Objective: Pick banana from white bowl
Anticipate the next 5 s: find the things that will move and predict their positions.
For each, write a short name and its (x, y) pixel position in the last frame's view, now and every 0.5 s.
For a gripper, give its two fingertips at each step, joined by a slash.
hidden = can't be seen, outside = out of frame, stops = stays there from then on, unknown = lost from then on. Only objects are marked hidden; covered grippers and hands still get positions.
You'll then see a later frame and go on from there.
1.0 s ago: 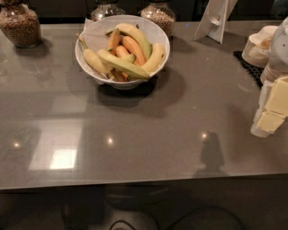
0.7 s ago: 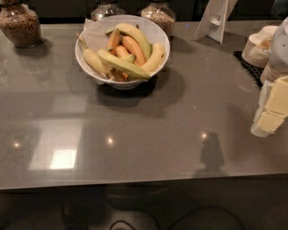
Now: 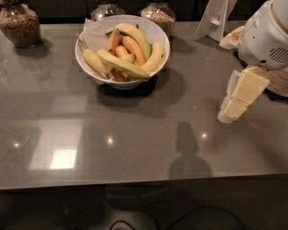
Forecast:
long yellow-green banana: (123, 65) (123, 65) (123, 65) (123, 65) (123, 65) (123, 65) (122, 64) (121, 63) (120, 62) (124, 59) (130, 57)
curved yellow banana with stem: (101, 61) (101, 61) (101, 61) (101, 61) (101, 61) (103, 61) (108, 62) stops
robot gripper: (226, 120)/(222, 116) (190, 101)/(186, 97) (159, 90)/(156, 85) (131, 82)/(129, 78) (117, 84)/(116, 78) (116, 85)/(119, 74) (119, 80)/(126, 62) (120, 76)/(126, 61) (122, 73)/(126, 61) (125, 68)/(130, 57) (129, 63)/(134, 53)

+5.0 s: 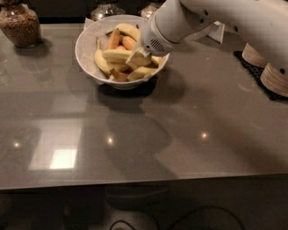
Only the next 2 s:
long yellow-green banana: (130, 57) (137, 51) (149, 42) (167, 40) (186, 48)
robot gripper: (129, 63)/(134, 53) (138, 56)/(143, 44) (151, 46)/(157, 32) (168, 42)/(173, 28) (184, 50)/(188, 33)

